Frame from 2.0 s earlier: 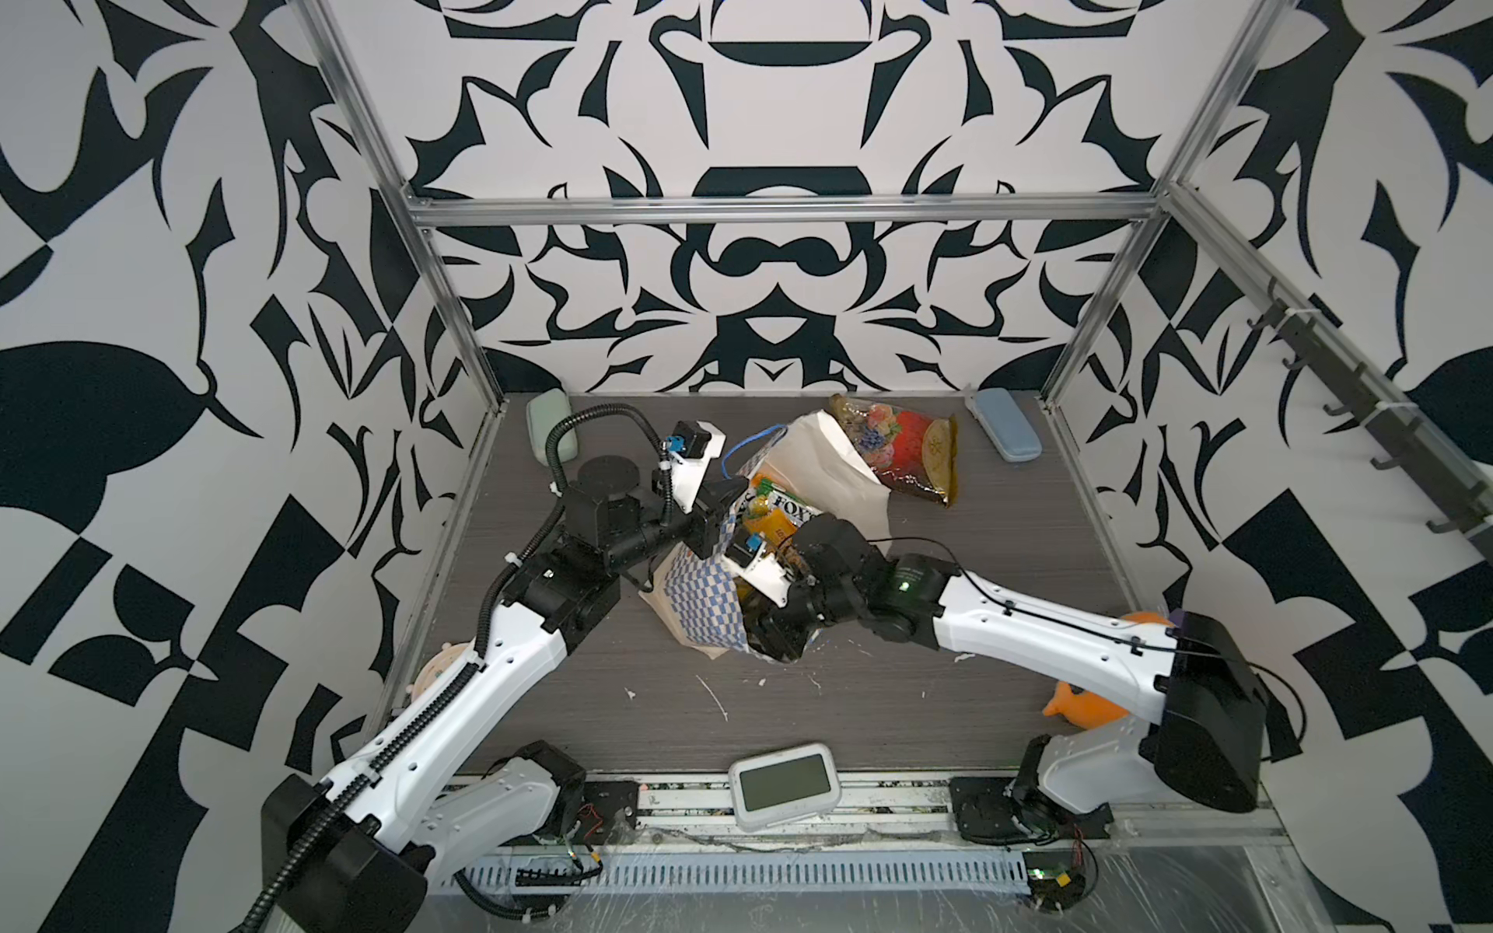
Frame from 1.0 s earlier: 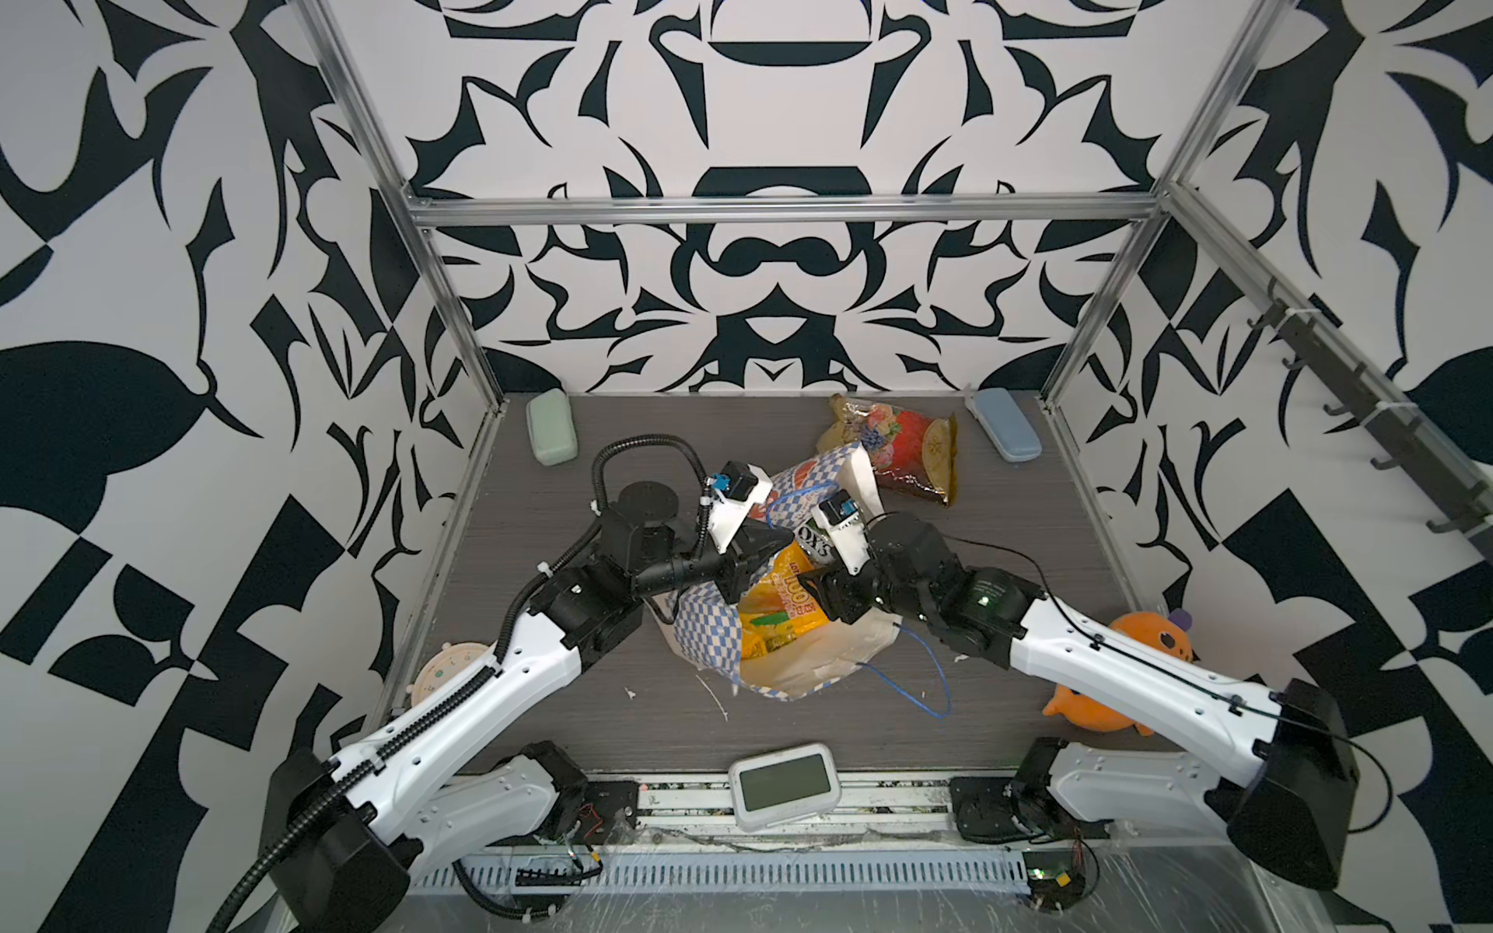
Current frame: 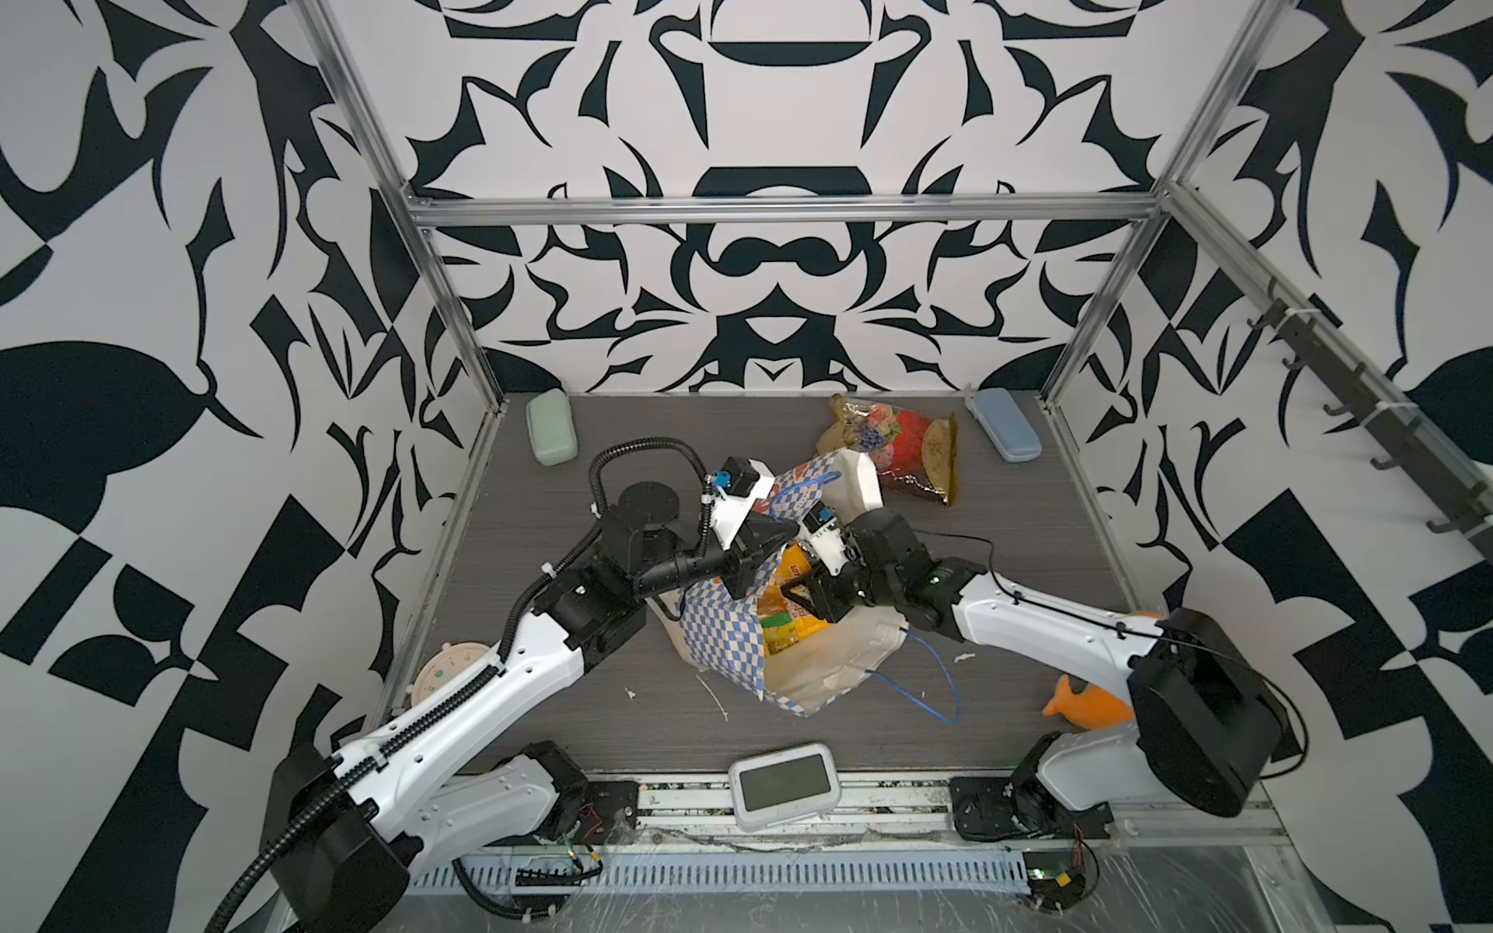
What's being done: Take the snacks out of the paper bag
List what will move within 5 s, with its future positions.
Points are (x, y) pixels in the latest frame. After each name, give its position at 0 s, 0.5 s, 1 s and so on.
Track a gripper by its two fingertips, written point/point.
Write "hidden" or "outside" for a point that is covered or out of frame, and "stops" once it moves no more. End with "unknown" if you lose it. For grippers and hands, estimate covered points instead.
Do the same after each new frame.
blue checkered paper bag: (784, 585) (779, 578) (775, 571) (772, 564) (775, 564) (776, 564) (772, 564) (768, 557) stops
yellow snack packet: (793, 599) (786, 597) (791, 588) (798, 569) (798, 585) (796, 600) (784, 600) (786, 567) (817, 541) (880, 480) (989, 476)
robot's left gripper: (798, 528)/(798, 529) (792, 522)/(793, 523) (786, 517)/(786, 518) (777, 510)/(777, 511) (774, 508)/(775, 509) (775, 509)/(776, 510) (774, 509)/(775, 510) (769, 509)/(769, 509) (761, 502)/(762, 503) (746, 499)/(747, 499) (744, 497)/(745, 498)
robot's right gripper: (786, 590)/(802, 577) (786, 578)/(787, 577) (799, 551)/(800, 551) (808, 527)/(808, 527) (789, 555)/(810, 538) (794, 584)/(835, 554) (771, 577)/(771, 577) (783, 539)/(783, 539) (827, 512)/(828, 512) (904, 461)/(905, 460) (1006, 457)/(1006, 456)

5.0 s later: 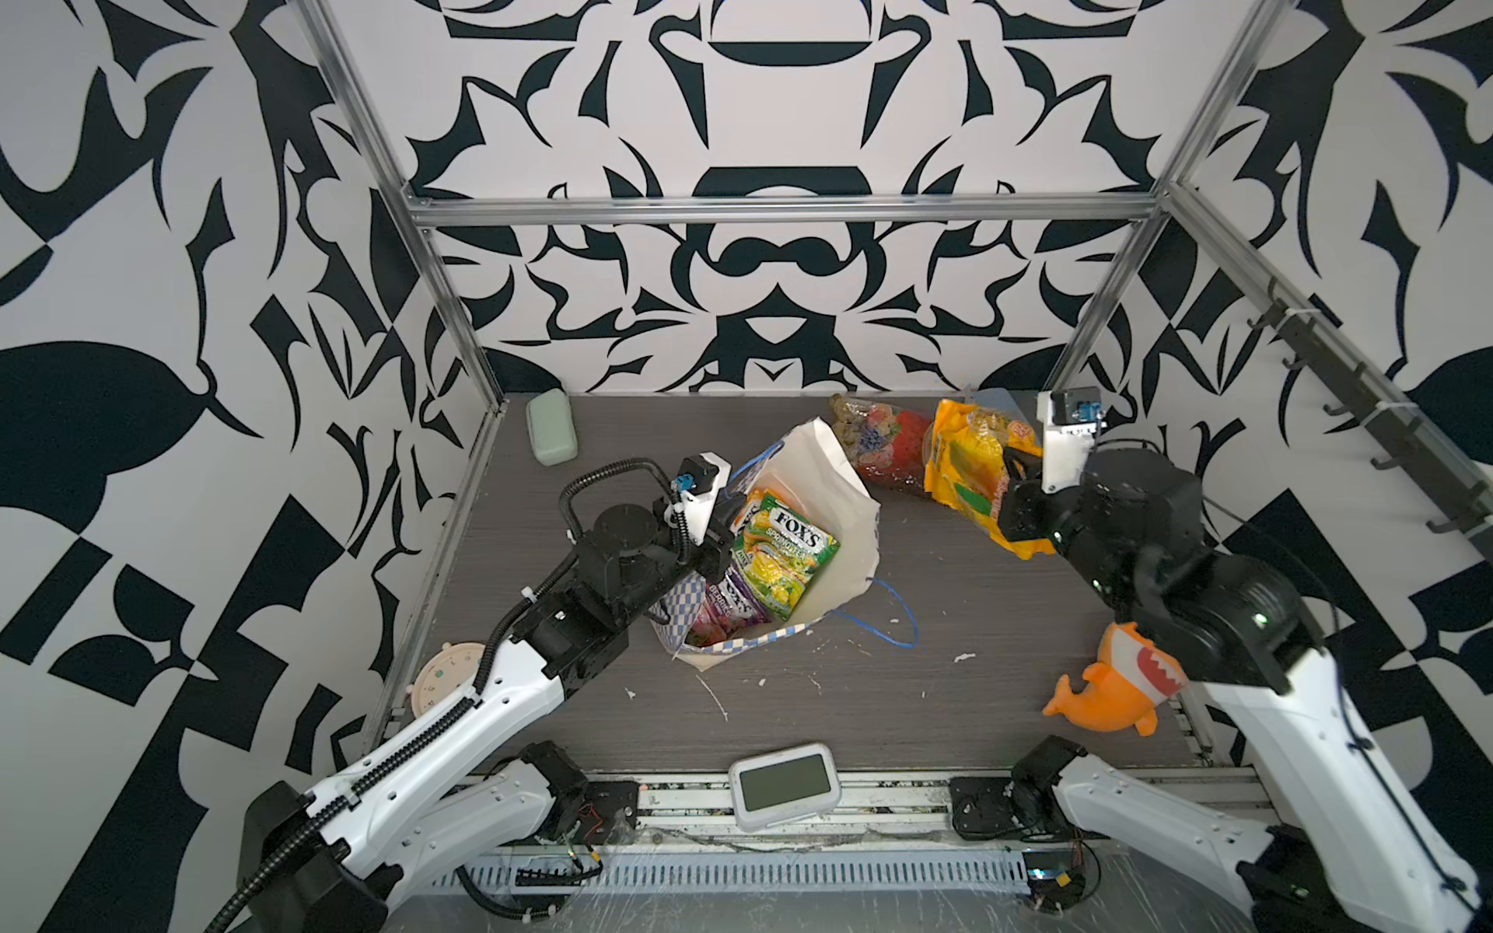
blue checkered paper bag: (768, 548) (770, 548) (772, 550) (779, 553) (779, 553) (773, 555) (767, 563) (761, 571) (766, 573) (770, 571) (782, 576)
yellow snack packet: (989, 476) (921, 541) (917, 534) (921, 521) (921, 506) stops
green Fox's candy packet: (784, 555) (784, 555) (786, 555) (788, 557) (786, 555) (786, 558) (785, 560) (784, 562) (781, 572) (785, 577) (801, 586)
purple Fox's candy packet: (730, 602) (730, 602) (732, 602) (737, 599) (735, 599) (733, 602) (735, 602) (737, 602) (740, 607) (752, 611) (781, 617)
robot's left gripper: (744, 497)/(745, 498) (746, 499)/(747, 499) (747, 499)/(748, 500) (744, 499)/(745, 499) (745, 500)/(746, 501) (756, 513)/(757, 514) (759, 514)/(760, 515) (763, 513)/(764, 514) stops
robot's right gripper: (1006, 457)/(1006, 456) (935, 519)/(936, 519) (933, 517)/(933, 517) (942, 512)/(942, 513) (935, 485)/(951, 492) (949, 401)/(962, 403) (813, 544)/(819, 537) (793, 662)/(797, 653) (809, 580)/(823, 566) (793, 527)/(822, 508) (795, 533)/(826, 514)

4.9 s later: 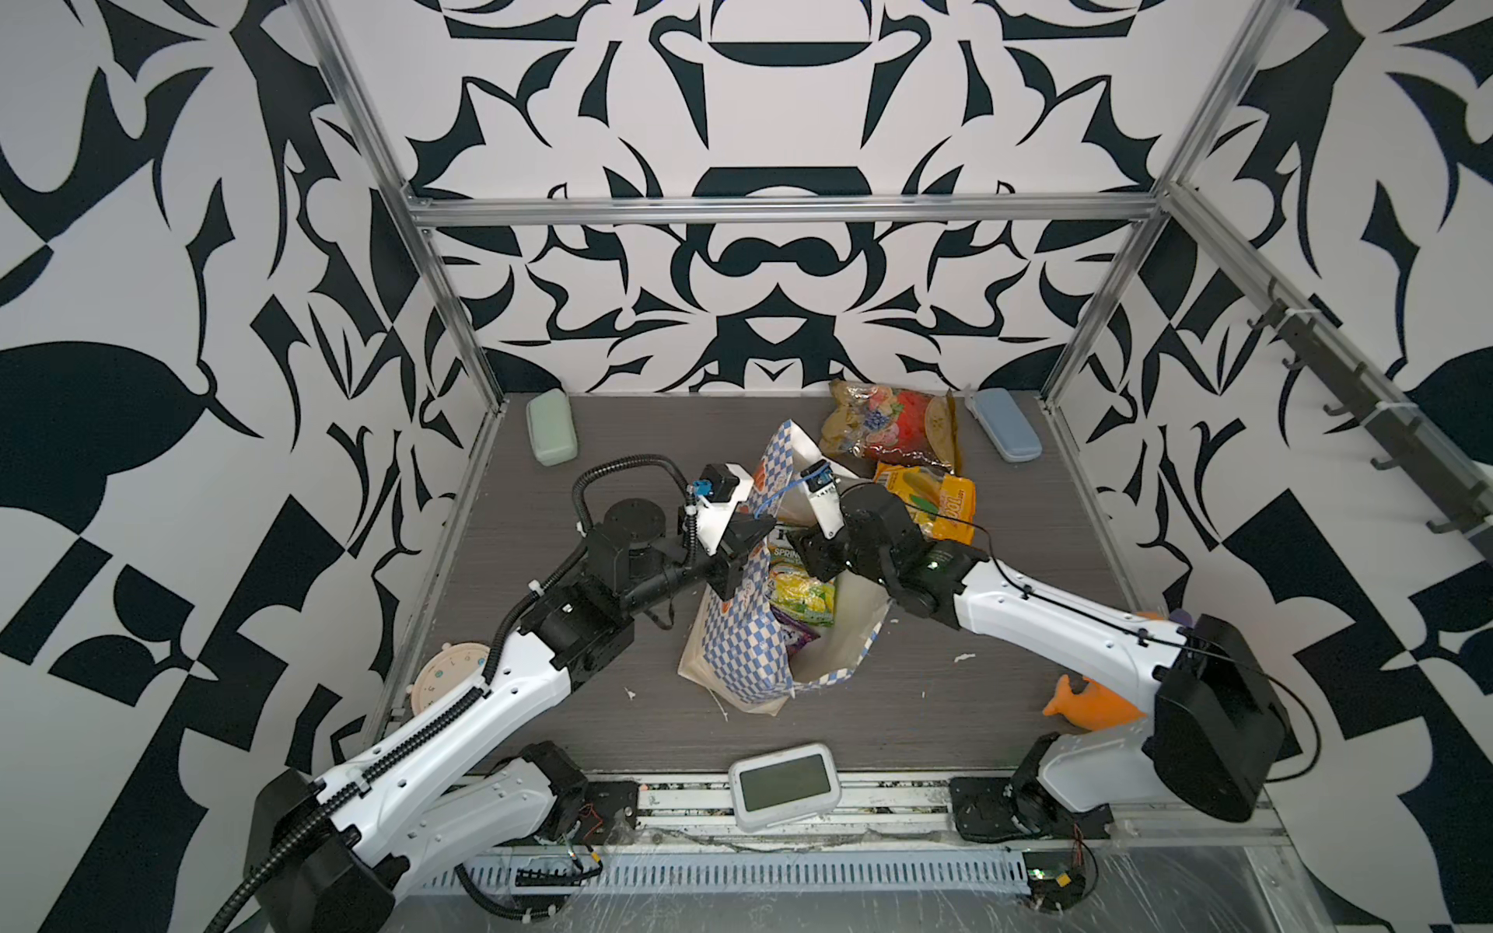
blue checkered paper bag: (781, 578) (786, 565) (775, 541) (784, 564) (791, 569) (793, 567) (794, 566) (795, 562) (792, 557) stops
green Fox's candy packet: (800, 588) (804, 579) (798, 562) (807, 569) (807, 571) (805, 571) (804, 571) (803, 557) (810, 520) (836, 482) (866, 502)
purple Fox's candy packet: (781, 620) (779, 603) (765, 583) (775, 588) (781, 597) (781, 597) (780, 597) (778, 597) (775, 597) stops
robot's left gripper: (774, 521)/(774, 521) (760, 499)/(761, 500) (728, 433)/(729, 433) (744, 446)/(745, 447) (766, 476)/(766, 476) (764, 481)/(765, 482) (763, 483)/(764, 484) (762, 479)/(763, 480) (751, 475)/(752, 476) (731, 474)/(732, 475) (724, 472)/(725, 472)
robot's right gripper: (790, 533)/(820, 514) (804, 534)/(834, 513) (801, 523)/(831, 504) (798, 527)/(827, 509) (825, 570)/(858, 554) (807, 545)/(842, 529) (808, 533)/(810, 532) (817, 524)/(817, 523) (825, 494)/(825, 494) (850, 448)/(851, 447) (935, 402)/(936, 401)

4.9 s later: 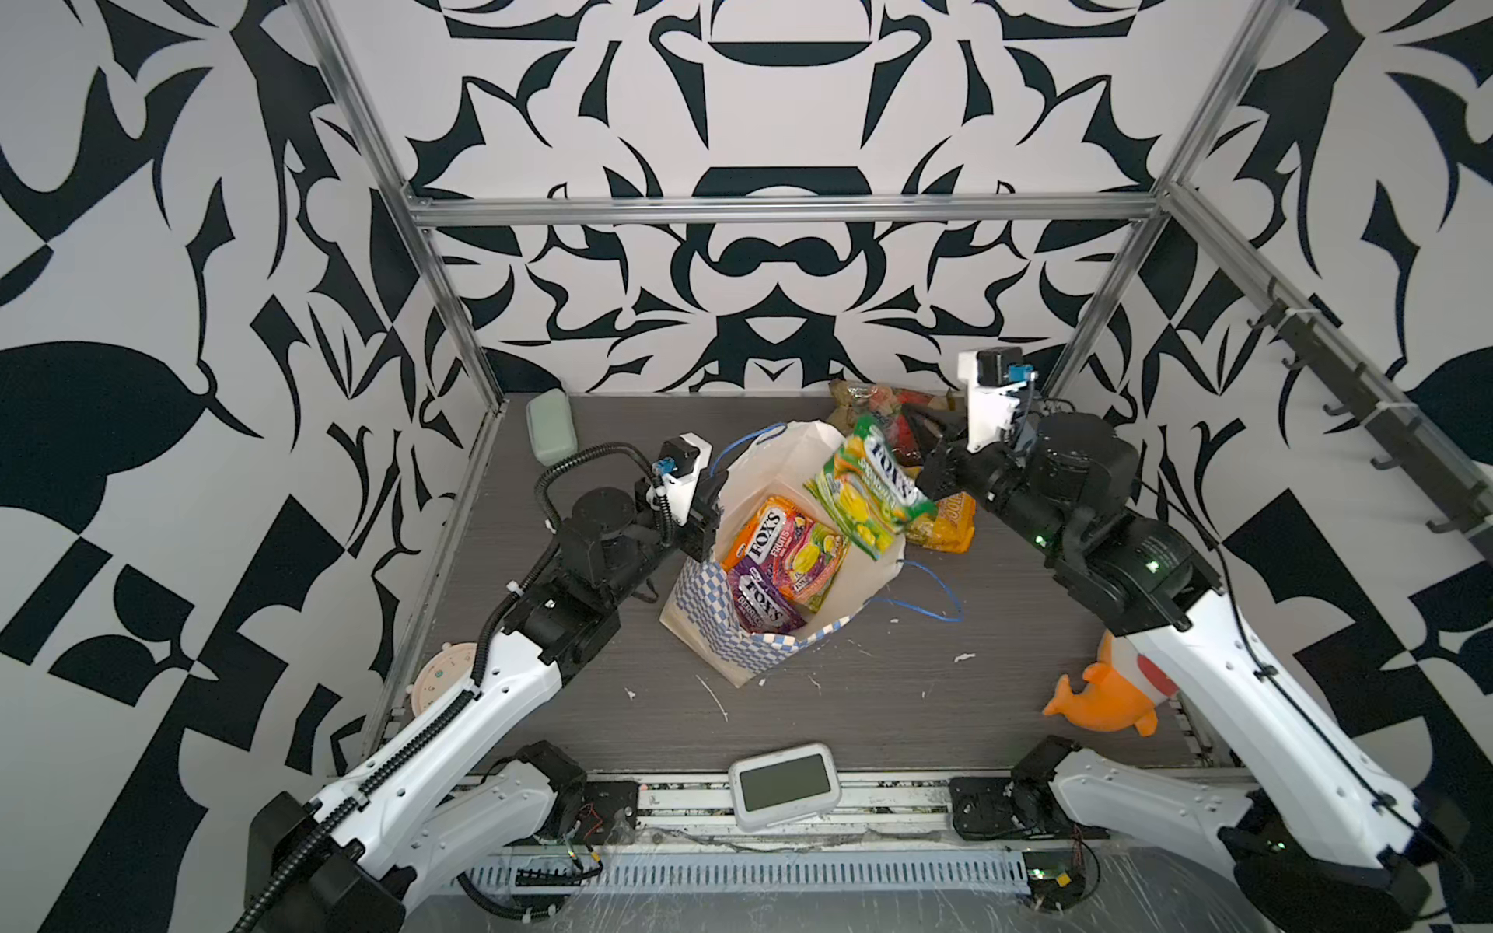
green Fox's candy packet: (870, 485) (852, 568) (837, 607) (839, 609) (837, 609) (832, 606) (826, 579) (809, 526) (800, 473) (905, 423) (1008, 446)
robot's left gripper: (725, 473)/(726, 474) (734, 476)/(735, 476) (766, 498)/(767, 499) (775, 502)/(776, 503) (773, 505)/(774, 506) (768, 507)/(769, 507) (764, 504)/(764, 505) (751, 497)/(752, 498) (737, 491)/(737, 492) (717, 490)/(718, 490) (713, 488)/(714, 488)
robot's right gripper: (908, 411)/(909, 411) (913, 399)/(915, 399) (837, 554)/(854, 545) (855, 570)/(888, 561) (858, 582)/(899, 578) (850, 593)/(868, 594) (833, 564)/(834, 564) (809, 484)/(809, 484) (812, 452)/(812, 452) (905, 388)/(905, 388) (1009, 415)/(1010, 415)

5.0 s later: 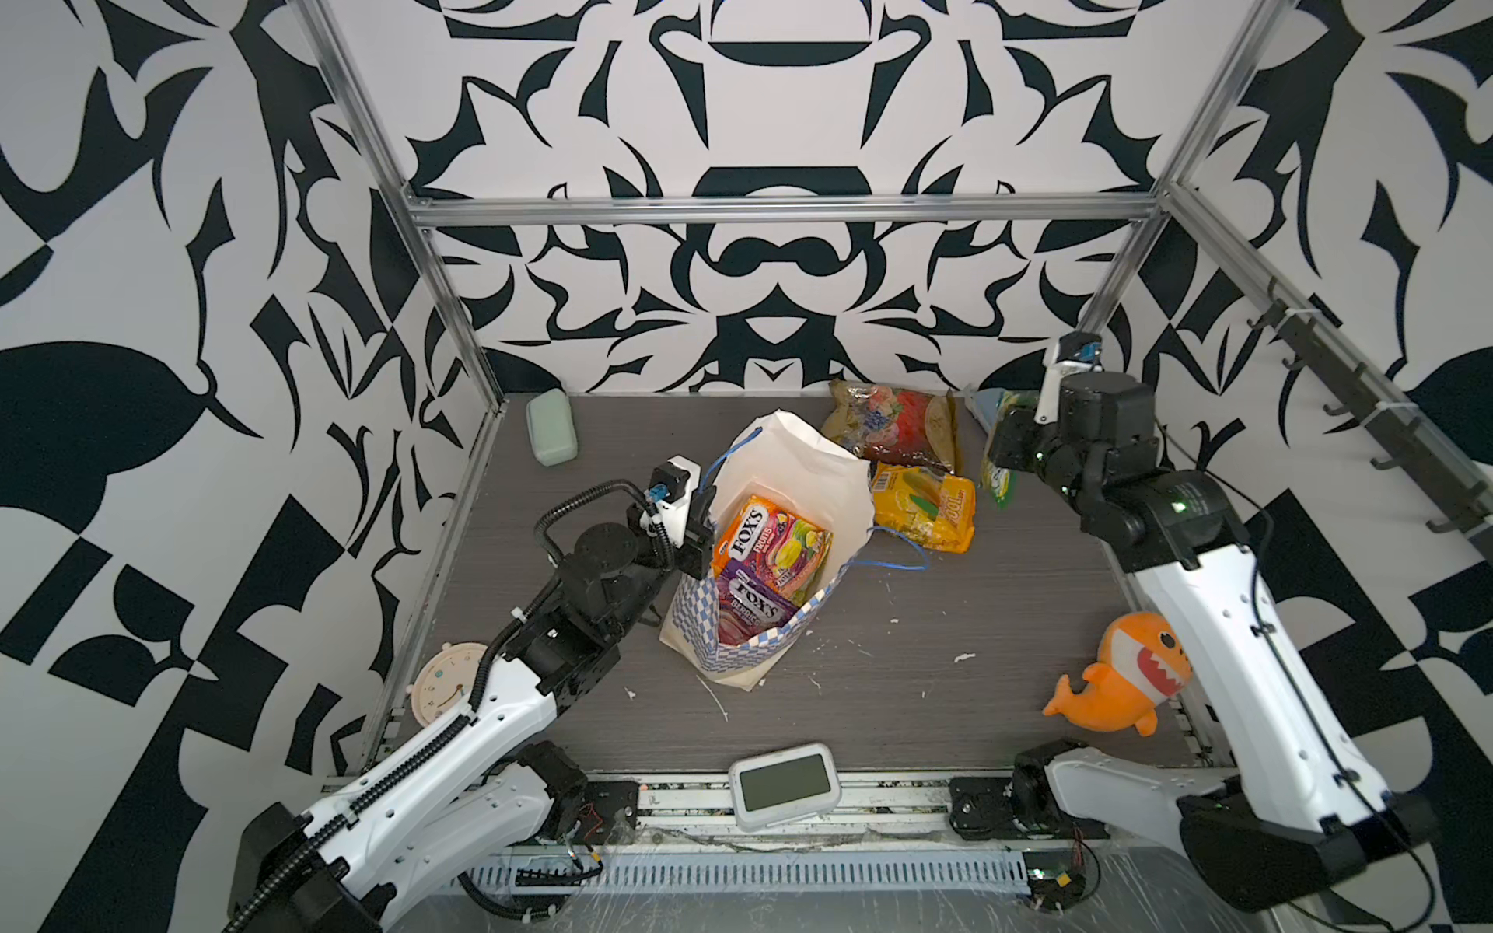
blue checkered paper bag: (770, 546) (770, 546) (768, 548) (768, 548) (765, 547) (764, 546) (764, 544) (726, 534) (717, 537) stops
green Fox's candy packet: (1008, 446) (898, 555) (880, 595) (898, 588) stops
orange Fox's candy packet: (772, 546) (772, 546) (770, 548) (770, 548) (770, 547) (771, 546) (777, 543) (737, 529) (717, 525) stops
purple Fox's candy packet: (754, 595) (754, 595) (758, 599) (758, 599) (759, 598) (762, 597) (758, 582) (707, 556) (690, 553) (705, 571) (700, 576)
robot's left gripper: (713, 488)/(714, 488) (706, 489)/(707, 490) (707, 493)/(707, 493) (710, 493)/(711, 494) (710, 493)/(711, 494) (722, 489)/(722, 490) (712, 464)/(712, 465) (654, 414)/(655, 414) (680, 436)/(680, 437) (690, 469)/(691, 469) (691, 472)/(692, 473)
robot's right gripper: (1009, 415)/(1010, 415) (902, 524)/(903, 524) (898, 556)/(898, 556) (929, 561)/(932, 560) (935, 525)/(952, 524) (913, 444)/(913, 444) (783, 511)/(784, 511) (755, 501)/(757, 500) (739, 533)/(745, 529) (716, 546)/(738, 533) (687, 597)/(709, 579)

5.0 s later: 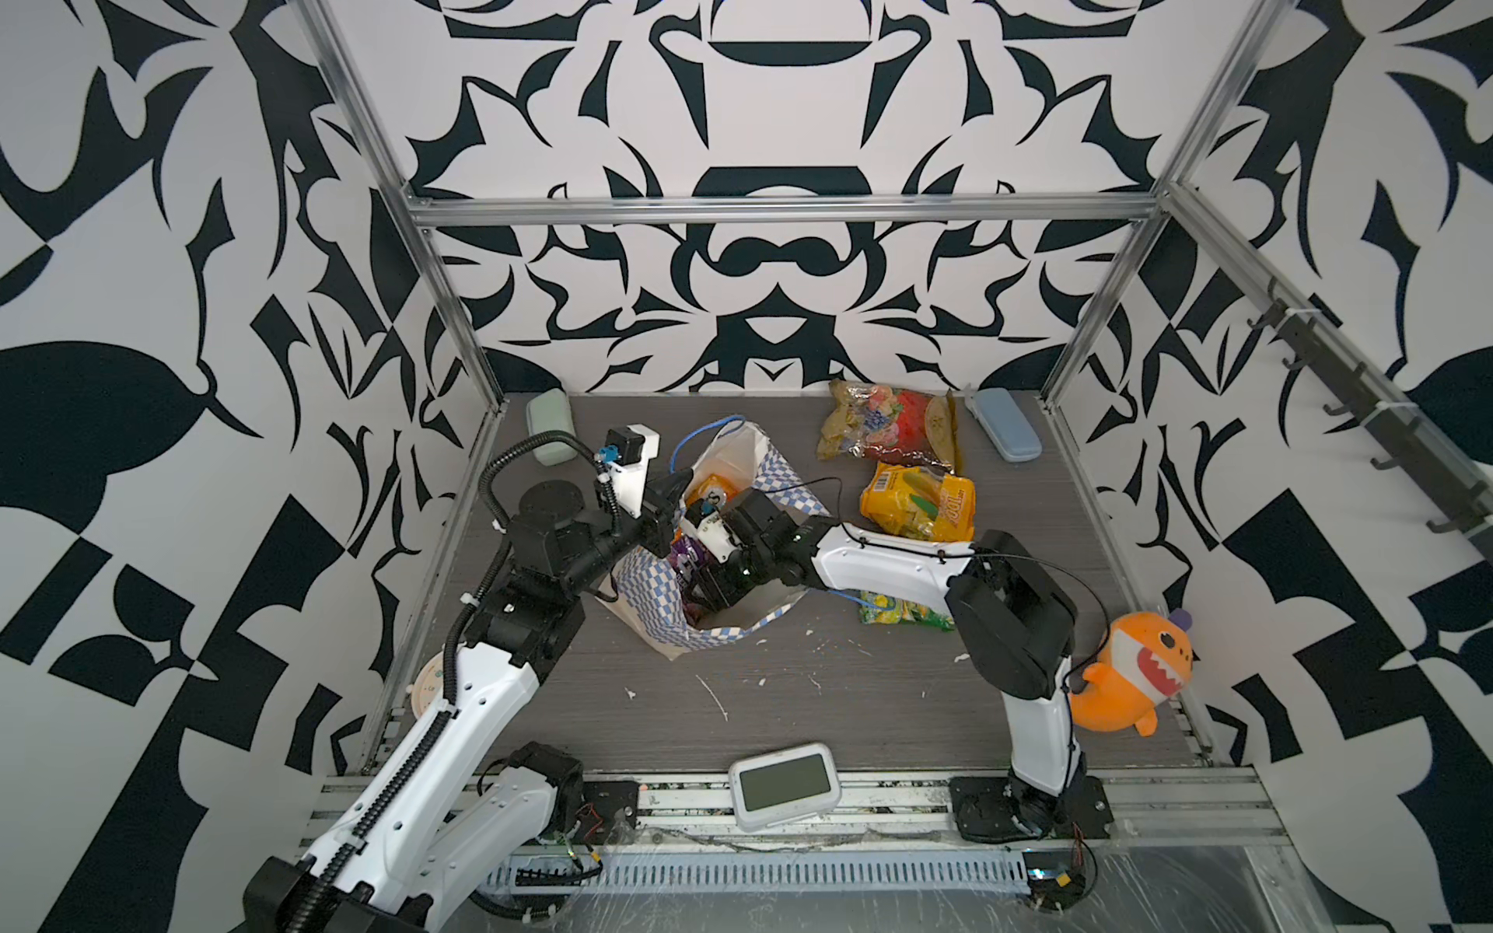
blue checkered paper bag: (712, 543) (712, 543) (719, 534) (716, 536) (728, 552) (740, 567) (744, 576) (731, 579) stops
orange Fox's candy packet: (719, 529) (719, 529) (716, 534) (716, 534) (726, 548) (736, 561) (744, 569) hidden hidden (735, 555) (736, 561)
purple Fox's candy packet: (700, 576) (695, 581) (693, 583) (698, 576) (708, 582) (719, 587) (727, 590) hidden hidden (721, 578) (731, 573)
robot's left gripper: (691, 472)/(692, 473) (691, 477)/(692, 477) (685, 477)/(686, 477) (683, 475)/(684, 475) (707, 493)/(708, 493) (736, 515)/(737, 516) stops
robot's right gripper: (687, 597)/(709, 579) (689, 585)/(692, 584) (683, 559)/(683, 559) (694, 533)/(694, 533) (697, 617)/(716, 594) (683, 655)/(700, 626) (742, 558)/(765, 540) (714, 590)/(735, 573) (694, 594)/(695, 593) (706, 572)/(706, 572) (742, 550)/(742, 549)

